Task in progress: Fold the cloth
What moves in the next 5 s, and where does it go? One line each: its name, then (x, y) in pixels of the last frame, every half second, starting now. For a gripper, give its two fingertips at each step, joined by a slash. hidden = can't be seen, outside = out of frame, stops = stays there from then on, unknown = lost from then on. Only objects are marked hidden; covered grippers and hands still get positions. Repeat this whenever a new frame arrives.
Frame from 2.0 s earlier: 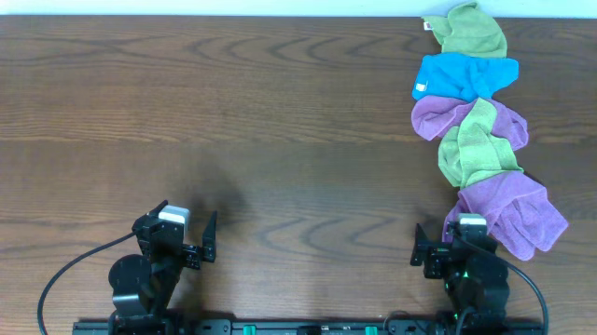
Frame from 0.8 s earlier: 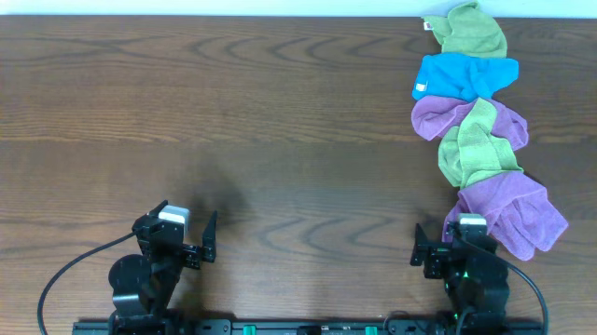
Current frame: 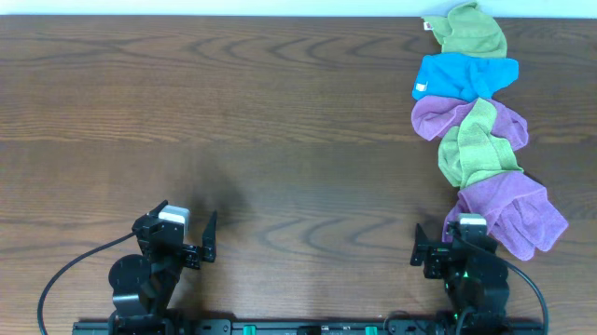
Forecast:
purple cloth: (506, 213) (506, 213) (506, 213) (506, 213) (506, 213) (506, 213) (506, 213) (504, 213) (497, 213) (475, 203) (346, 173)
robot's right gripper: (419, 226)/(467, 227) (423, 215)/(470, 221) (457, 190)/(499, 212) (469, 194)/(511, 225) (443, 199)/(482, 226) (458, 205)/(490, 235) (469, 204)/(485, 222) (472, 214)/(472, 214) (488, 183)/(488, 183) (461, 162)/(461, 162) (342, 140)/(342, 140)

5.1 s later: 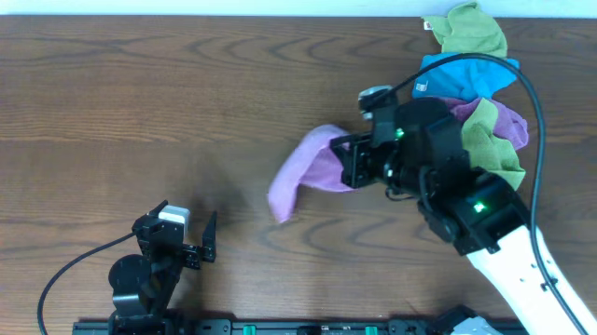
purple cloth: (315, 167) (354, 165) (333, 173) (315, 180) stops
robot's right gripper: (333, 145)/(333, 145) (383, 122)/(383, 122) (266, 187)/(281, 180) (321, 177)/(349, 169) (359, 191)/(378, 189) (350, 186)/(365, 184) (349, 188)/(362, 186) (352, 190)/(360, 189) (350, 190)/(362, 188) (355, 190)/(360, 189) (355, 186)/(358, 186)

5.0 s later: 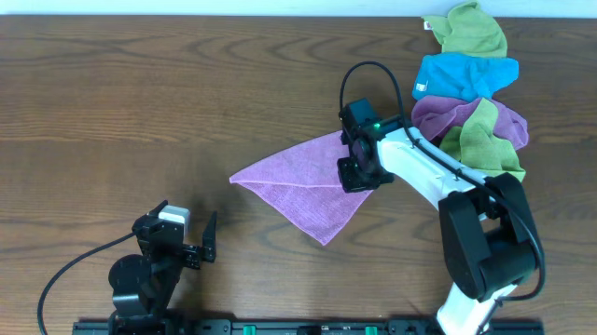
purple cloth: (316, 181) (317, 178) (318, 167) (318, 160) stops
robot's left gripper: (169, 202)/(214, 214) (169, 202)/(214, 214) (169, 202)/(214, 214) (169, 201)/(214, 214) (169, 201)/(214, 214) (208, 197)/(244, 228) (216, 197)/(247, 227) (235, 144)/(265, 163) (266, 121)/(301, 140) (277, 159)/(277, 159) (250, 161)/(250, 162)
robot's right gripper: (355, 186)/(358, 186) (349, 161)/(349, 161) (319, 91)/(330, 90) (303, 95)/(345, 89) (333, 186)/(375, 171) (387, 263)/(438, 238) (395, 265)/(448, 245) (404, 236)/(465, 221) (427, 209)/(495, 203) (436, 207)/(488, 201) (457, 207)/(457, 207)

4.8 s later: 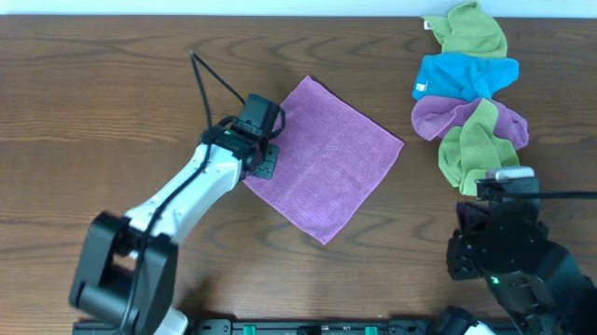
purple cloth: (319, 159) (319, 159) (314, 162) (306, 169) (304, 172) (304, 173) (304, 173) (307, 172) stops
robot's left gripper: (256, 157)/(257, 157) (245, 158)/(246, 159) (243, 166)/(244, 166) (233, 202)/(234, 202) (243, 219)/(244, 219) (244, 219)/(244, 219) (244, 219)/(245, 219) (251, 221)/(252, 221) (260, 227)/(261, 227) (250, 198)/(251, 197) (230, 217)/(246, 214)
robot's right gripper: (459, 206)/(459, 206) (456, 207)/(456, 207) (457, 207)/(457, 207) (463, 199)/(463, 199) (416, 133)/(416, 133) (369, 144)/(369, 144) (364, 156)/(364, 156) (362, 149)/(362, 149) (363, 144)/(363, 144) (375, 127)/(375, 127) (383, 203)/(394, 203)

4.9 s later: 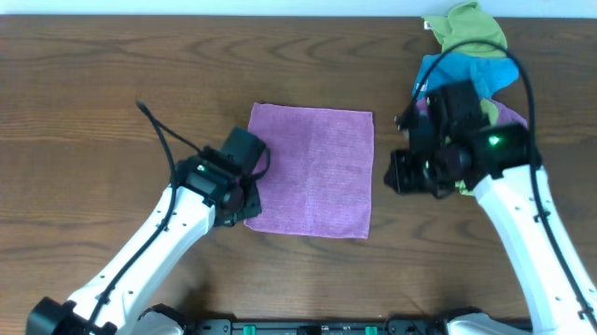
purple cloth: (310, 170) (310, 170) (310, 170) (310, 170) (310, 170) (308, 174) (310, 160) (310, 143) (310, 136) stops
robot's left gripper: (232, 210)/(248, 206) (238, 216)/(256, 213) (243, 219)/(256, 217) (244, 215)/(245, 215) (245, 216)/(246, 216) (244, 218)/(245, 218) (244, 191)/(244, 191) (247, 140)/(247, 140) (254, 108)/(255, 108) (232, 129)/(256, 125) (245, 102)/(246, 102)
robot's right gripper: (386, 186)/(394, 186) (367, 234)/(388, 238) (368, 242)/(387, 247) (367, 251)/(386, 257) (357, 236)/(373, 242) (360, 237)/(360, 237) (368, 204)/(368, 204) (369, 145)/(369, 145) (372, 125)/(372, 125) (358, 134)/(391, 149) (373, 118)/(373, 118)

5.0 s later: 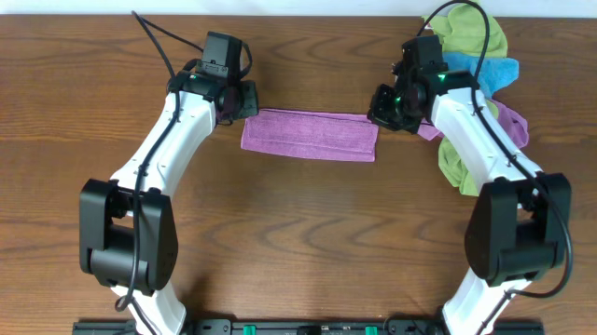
purple cloth: (310, 135) (310, 135) (301, 139) (298, 140) (298, 140) (310, 139) (318, 138) (310, 135) (292, 137) stops
robot's left gripper: (245, 102)/(246, 102) (260, 127)/(261, 127) (248, 143)/(249, 143) (247, 143)/(248, 143) (247, 143)/(248, 143) (247, 142)/(248, 142) (196, 90)/(197, 90) (161, 105)/(162, 105) (157, 115)/(158, 115) (154, 112)/(161, 111) (182, 127)/(224, 117)
robot's right gripper: (373, 118)/(373, 118) (373, 119)/(373, 119) (369, 116)/(369, 116) (379, 100)/(406, 120) (345, 121)/(367, 140) (343, 140)/(343, 140) (387, 135)/(387, 135) (300, 127)/(300, 127) (275, 128)/(285, 128) (245, 149)/(265, 147) (325, 113)/(325, 113)

